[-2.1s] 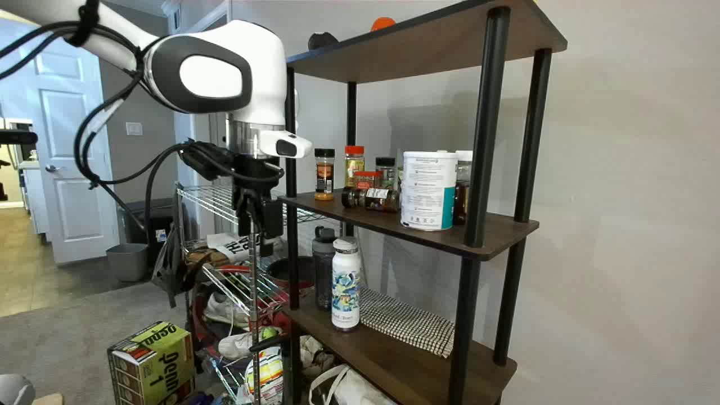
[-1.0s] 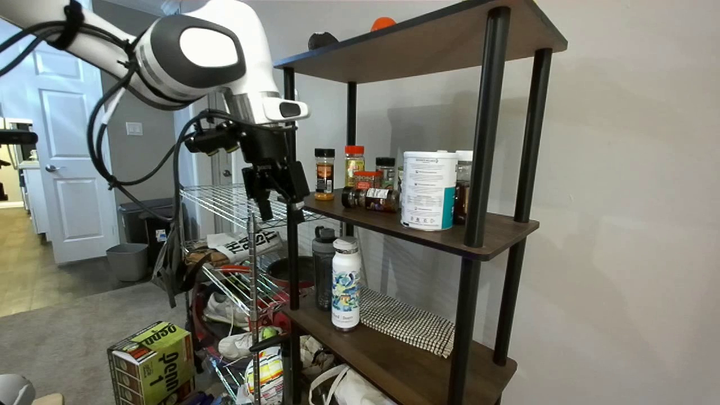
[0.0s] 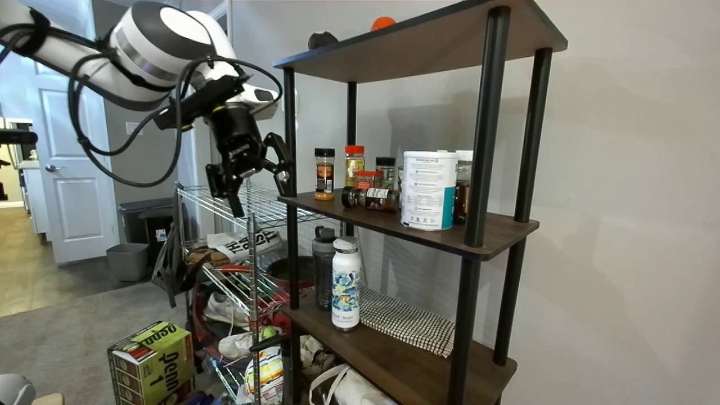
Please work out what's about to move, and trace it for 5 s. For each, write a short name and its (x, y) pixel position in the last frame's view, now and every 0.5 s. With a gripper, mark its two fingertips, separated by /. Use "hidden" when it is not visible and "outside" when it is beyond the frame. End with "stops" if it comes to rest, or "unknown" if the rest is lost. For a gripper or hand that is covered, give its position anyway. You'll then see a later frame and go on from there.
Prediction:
gripper: (285, 196)/(243, 216) (282, 193)/(234, 215) (282, 193)/(235, 215) (291, 188)/(246, 210) (299, 184)/(260, 205) (302, 179)/(270, 199) (308, 163)/(281, 183) (323, 161)/(299, 180) (325, 162)/(301, 181) (327, 163)/(303, 182) (332, 163)/(309, 182)

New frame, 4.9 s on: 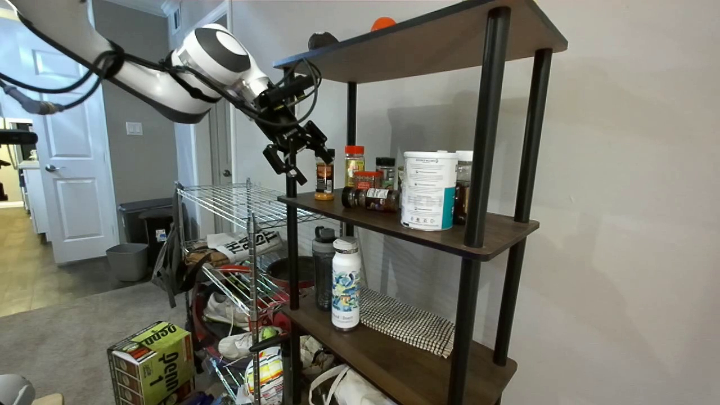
gripper: (330, 163)/(306, 182) (338, 165)/(316, 183) (351, 174)/(329, 193) (355, 172)/(333, 190) stops

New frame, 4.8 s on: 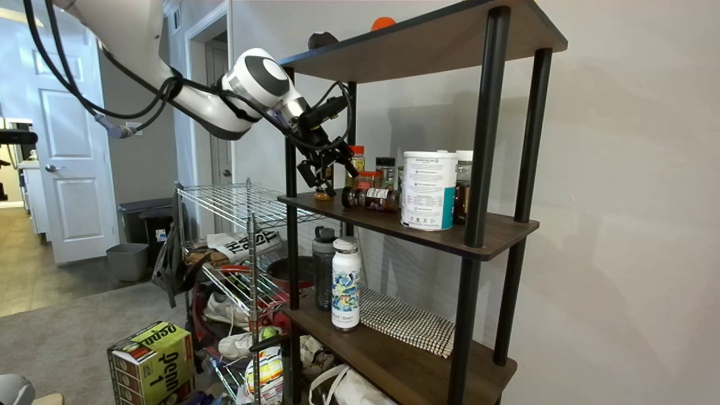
gripper: (356, 177)/(335, 195) (357, 177)/(336, 195) (361, 175)/(341, 194) (367, 176)/(346, 196) (369, 179)/(349, 200) (368, 179)/(348, 200) (368, 182)/(348, 202) (367, 185)/(347, 206) (367, 187)/(348, 207) (367, 188)/(348, 208) (366, 194)/(354, 207)

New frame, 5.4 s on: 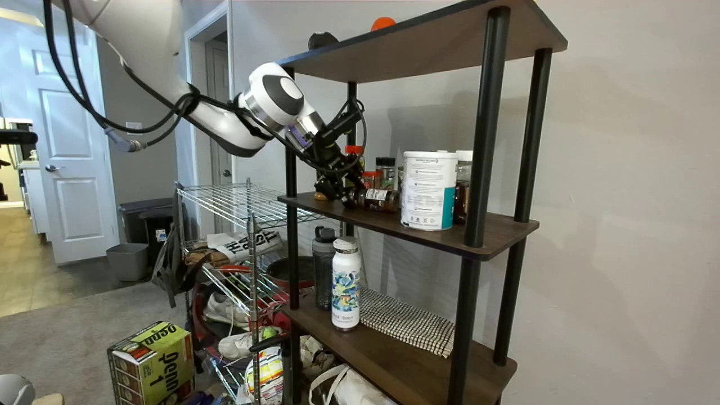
dark spice bottle with black cap and white label: (371, 199) (371, 199) (368, 196) (365, 194) (363, 193) (362, 191) (359, 190) (355, 193) stops
gripper: (366, 195)/(354, 207) (366, 194)/(354, 207) (364, 191)/(353, 204) (362, 187)/(351, 200) (360, 186)/(348, 198) (360, 182)/(347, 196) (358, 176)/(345, 190) (356, 171)/(343, 187) (357, 164)/(343, 180) stops

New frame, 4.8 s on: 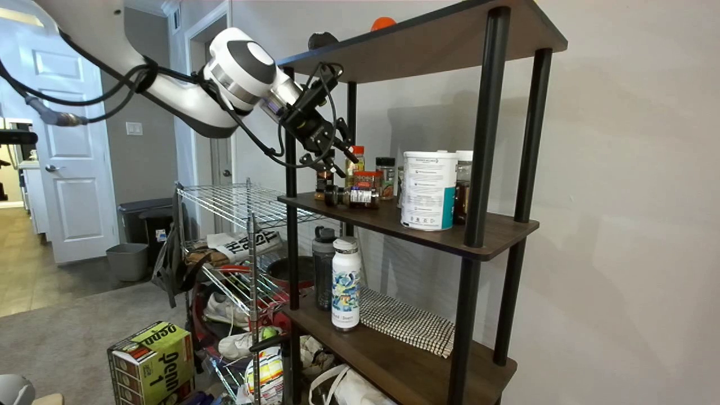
gripper: (357, 163)/(345, 176) (358, 160)/(341, 179) (355, 159)/(334, 184) (352, 165)/(333, 188) (348, 169)/(332, 189) (345, 174)/(332, 193) (346, 178)/(333, 197) (346, 184)/(334, 202) (347, 187)/(335, 205) (347, 189)/(336, 206) (347, 194)/(340, 205)

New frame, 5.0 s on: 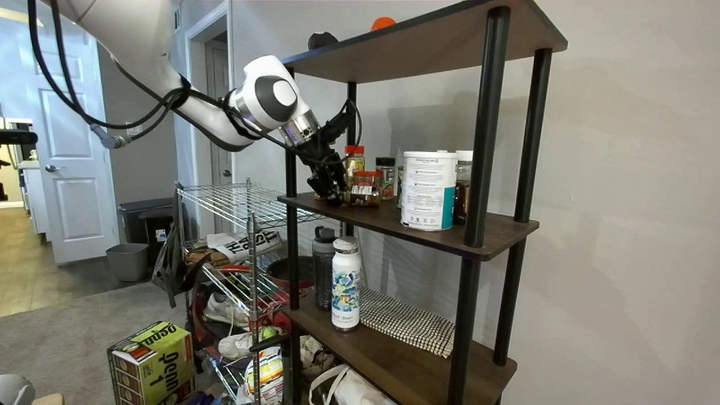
dark spice bottle with black cap and white label: (353, 196) (353, 195) (353, 195) (353, 187) (353, 177) (352, 171) (351, 168) stops
gripper: (347, 194)/(340, 205) (347, 194)/(340, 205) (347, 193)/(340, 204) (347, 186)/(340, 197) (348, 174)/(340, 186) (347, 169)/(338, 182) (345, 164)/(334, 176) (346, 163)/(333, 176) (350, 158)/(335, 172) (347, 160)/(332, 173) (345, 156)/(328, 167)

